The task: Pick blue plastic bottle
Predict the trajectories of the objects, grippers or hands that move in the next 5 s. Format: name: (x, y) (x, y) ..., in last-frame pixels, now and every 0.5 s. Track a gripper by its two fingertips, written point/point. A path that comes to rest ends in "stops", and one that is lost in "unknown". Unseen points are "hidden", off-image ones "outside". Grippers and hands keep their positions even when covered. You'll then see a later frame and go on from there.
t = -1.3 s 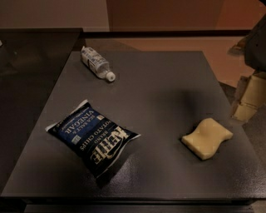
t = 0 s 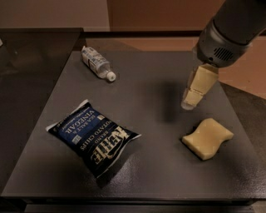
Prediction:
robot gripper: (187, 107)/(194, 50) (161, 91)/(175, 48) (141, 83)/(161, 46) (124, 77)/(150, 45) (110, 76)/(144, 47) (97, 75)/(134, 48) (87, 74)/(125, 49) (84, 75)/(123, 51) (83, 76)/(122, 52) (93, 73)/(116, 58) (99, 71)/(112, 60)

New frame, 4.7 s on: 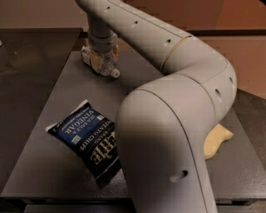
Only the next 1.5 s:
clear plastic bottle with blue label: (99, 62) (100, 59) (97, 52) (95, 47)
robot gripper: (97, 72)/(114, 61) (99, 70)/(111, 59) (97, 63)/(109, 52) (95, 58)/(106, 47)

